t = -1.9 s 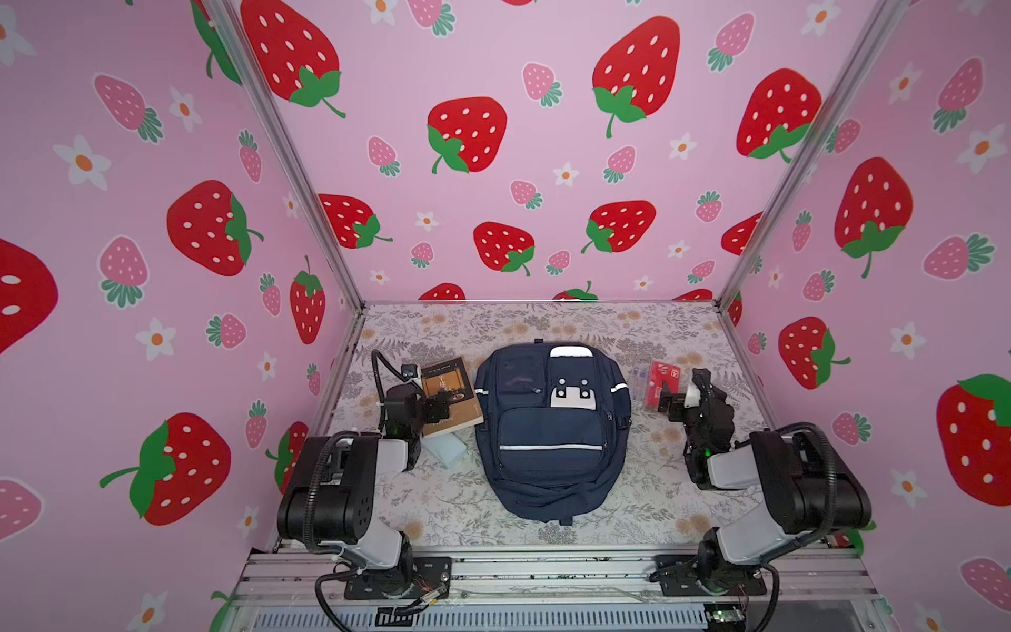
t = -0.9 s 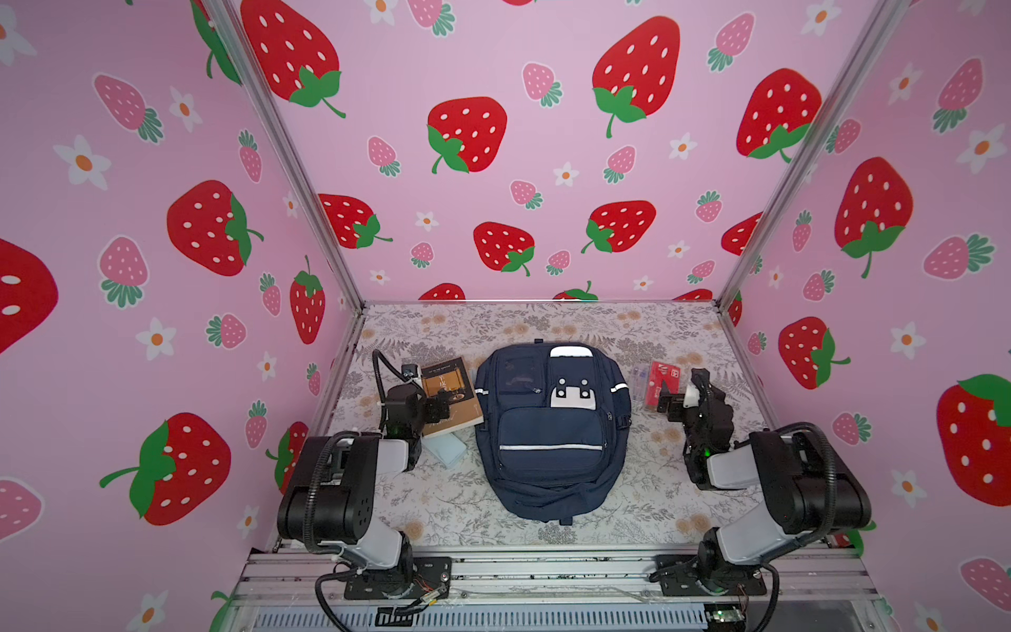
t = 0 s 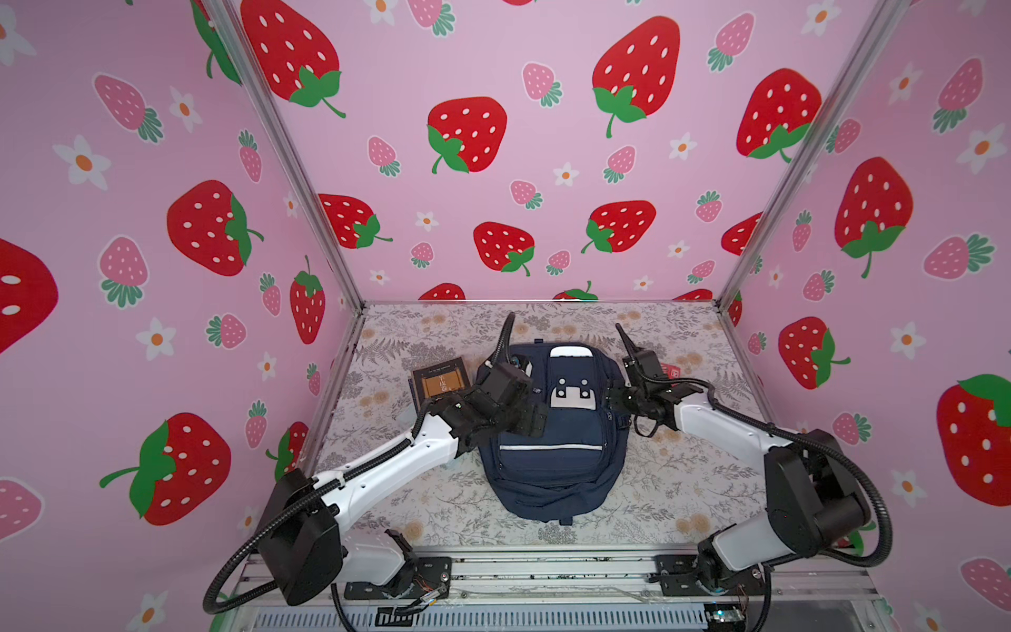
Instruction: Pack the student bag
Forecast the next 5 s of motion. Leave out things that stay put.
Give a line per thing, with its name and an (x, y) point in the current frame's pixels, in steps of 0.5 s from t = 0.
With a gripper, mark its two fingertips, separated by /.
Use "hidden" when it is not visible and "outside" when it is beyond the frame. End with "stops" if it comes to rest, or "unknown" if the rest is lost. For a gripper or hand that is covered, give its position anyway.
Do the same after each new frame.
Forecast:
navy backpack: (553, 428) (554, 428) (570, 424) (561, 418) (559, 417) (559, 413) (559, 407) (558, 402) stops
robot's left gripper: (506, 400)/(544, 411) (486, 443)/(525, 442) (497, 452)/(529, 441) (494, 422)/(518, 414) (548, 415)/(582, 441) (547, 431)/(567, 466) (561, 440)/(565, 448) (559, 417)/(560, 418) (549, 397)/(550, 398) (543, 392)/(544, 393) (541, 389)/(542, 389)
robot's right gripper: (606, 391)/(633, 398) (604, 408)/(628, 412) (626, 410)/(648, 417) (609, 412)/(629, 417) (621, 387)/(651, 396) (648, 400)/(670, 411) (644, 412)/(662, 421) (633, 414)/(646, 421) (620, 415)/(627, 417) (612, 413)/(617, 413) (605, 417)/(609, 417)

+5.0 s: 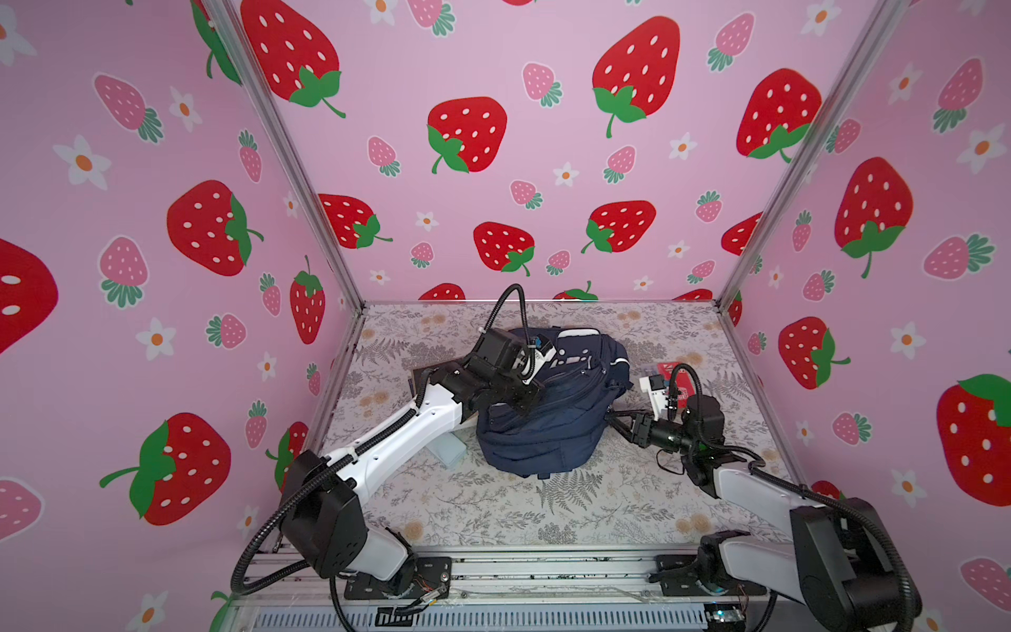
navy backpack: (551, 400) (548, 398) (547, 396) (548, 389) (553, 386) (554, 386) (556, 386) (560, 383) (563, 385) (567, 386) (575, 379)
robot's left gripper: (541, 389)/(542, 389) (538, 384)/(539, 385) (537, 384)/(538, 385) (540, 374)/(541, 374) (559, 374)/(560, 375) (530, 385)/(554, 404) (532, 400)/(539, 408) (544, 382)/(545, 383) (546, 380)/(547, 380) (546, 385)/(547, 386) (564, 378)/(565, 378)
robot's right gripper: (605, 417)/(609, 417) (607, 420)/(609, 420) (607, 410)/(608, 410) (618, 415)/(619, 415) (594, 438)/(595, 438) (602, 432)/(603, 432) (605, 431)/(606, 431) (596, 427)/(597, 427) (587, 432)/(588, 431) (579, 438)/(580, 438) (560, 439)/(560, 438)

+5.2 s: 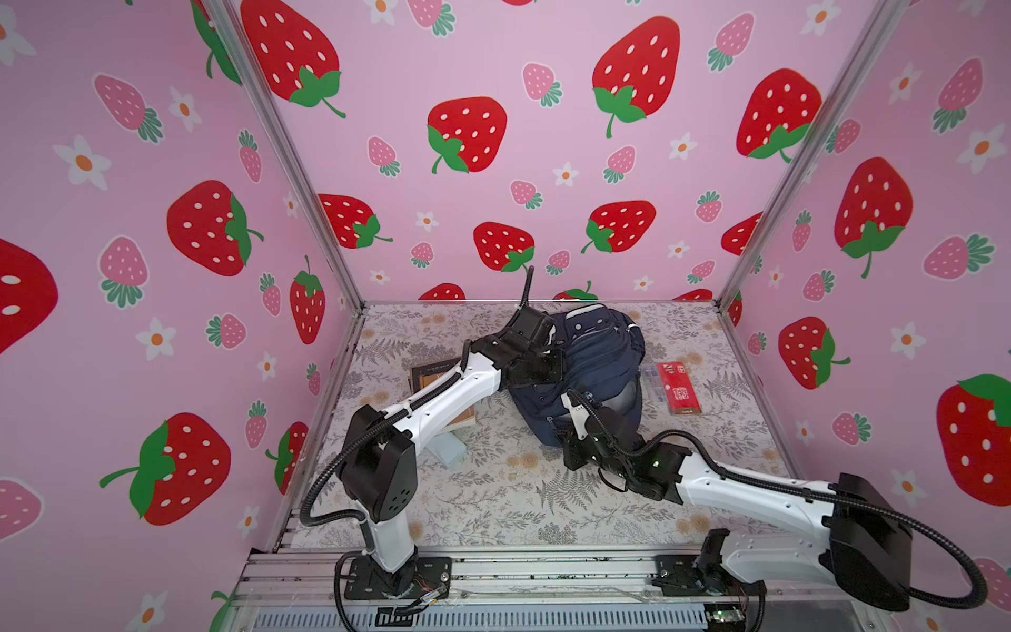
navy backpack: (578, 376) (565, 376) (564, 375) (562, 378) (553, 386) stops
robot's left gripper: (562, 370)/(563, 370) (562, 368)/(563, 368) (568, 372)/(568, 371) (565, 386)/(566, 386) (544, 398)/(561, 402) (443, 376)/(467, 369) (407, 435)/(425, 410) (411, 428)/(421, 404) (418, 421)/(423, 407) stops
robot's right gripper: (556, 434)/(556, 433) (540, 434)/(541, 434) (534, 439)/(535, 439) (528, 441)/(547, 435) (547, 416)/(573, 411) (509, 393)/(529, 388) (476, 416)/(494, 410) (472, 422)/(487, 416) (472, 421)/(486, 416) (474, 408)/(489, 404) (466, 402)/(476, 400)

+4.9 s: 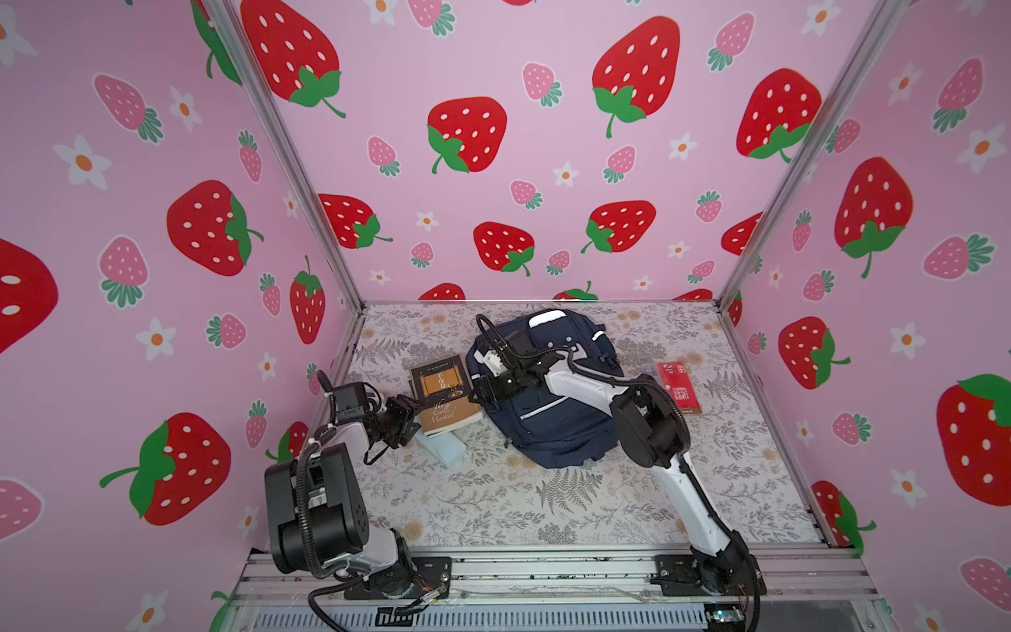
brown and black book: (445, 395) (439, 395) (439, 388) (460, 355) (490, 360) (496, 330) (505, 332) (514, 334) (536, 334) (600, 340) (644, 378)
robot's left gripper: (418, 424)/(425, 405) (415, 421)/(422, 404) (417, 410)/(418, 406) (439, 367)/(442, 365) (469, 369)/(473, 368) (475, 347)/(478, 347) (480, 342)/(482, 342) (482, 350)/(485, 349) (485, 354)/(493, 352) (521, 372)/(543, 377) (551, 402)/(571, 421)
robot's right gripper: (468, 400)/(481, 397) (463, 405)/(466, 404) (459, 407)/(466, 406) (478, 372)/(497, 367) (501, 394)/(515, 391) (512, 376)/(509, 369) (529, 369)/(518, 361) (536, 364)/(530, 359) (542, 359)/(541, 358) (617, 366)/(620, 368) (644, 400)/(648, 402)

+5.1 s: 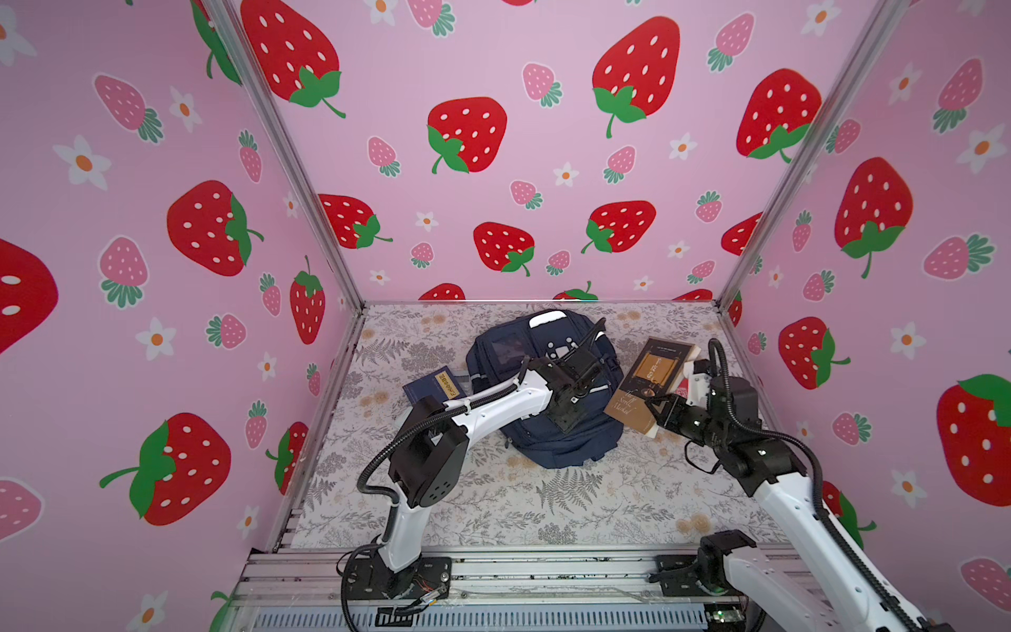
brown and black book: (652, 386) (662, 396) (658, 408) (636, 425) hidden hidden hidden hidden hidden hidden hidden
robot's left gripper: (550, 401)/(569, 420) (560, 410)/(572, 422) (564, 396)/(565, 397) (569, 375)/(570, 376) (577, 380)/(578, 380) (580, 378)/(581, 378) (568, 375)/(569, 375) (565, 380)/(567, 381) (517, 362)/(536, 364) (417, 426)/(432, 407) (420, 434)/(433, 412)
robot's right gripper: (647, 400)/(651, 403) (657, 414)/(661, 416) (659, 427)/(662, 429) (635, 441)/(637, 444) (607, 428)/(608, 431) (571, 401)/(573, 404) (588, 396)/(598, 407) (640, 418)/(656, 427) (602, 399)/(617, 401) (533, 394)/(542, 392) (476, 392)/(484, 390)

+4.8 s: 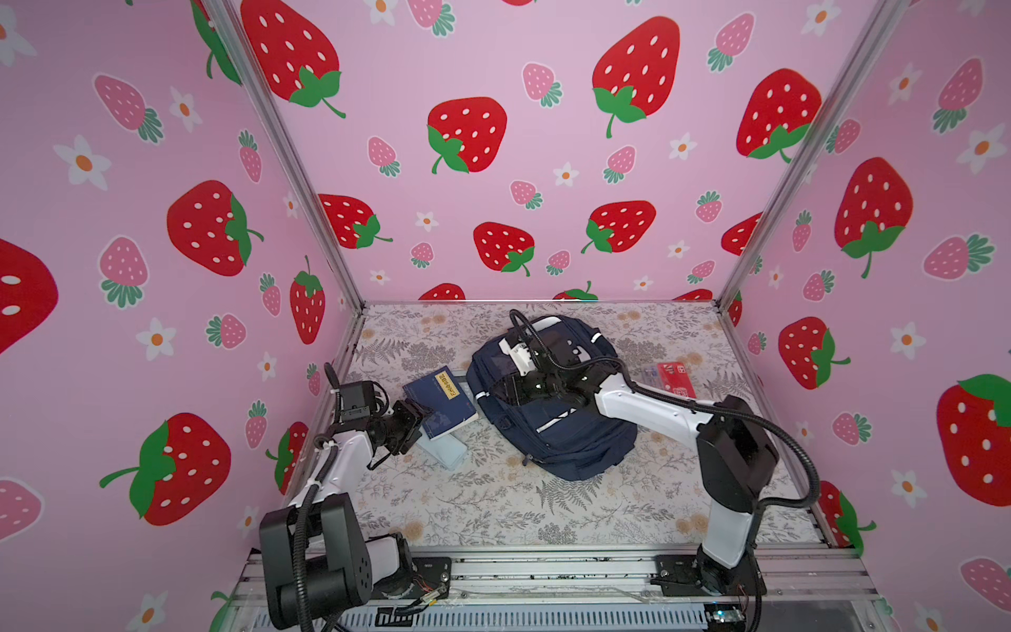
blue book with yellow label: (441, 403) (441, 403) (439, 403) (436, 402) (433, 397) (432, 392) (458, 363) (497, 348) (531, 349) (552, 355) (554, 359)
robot's left gripper: (419, 431)/(431, 411) (416, 434)/(431, 410) (416, 439)/(431, 415) (416, 438)/(427, 420) (424, 418)/(429, 408) (425, 413)/(427, 410) (444, 391)/(446, 389) (488, 377)/(489, 376) (521, 385)/(522, 384) (526, 389)/(527, 389) (513, 383)/(527, 383)
robot's right gripper: (489, 391)/(499, 389) (463, 398)/(473, 396) (462, 408)/(465, 407) (459, 413)/(460, 413) (458, 416)/(460, 416) (460, 415)/(469, 413) (494, 370)/(512, 368) (534, 368)/(546, 370) (557, 364)/(557, 362) (563, 366)/(561, 364) (565, 370)/(564, 369)

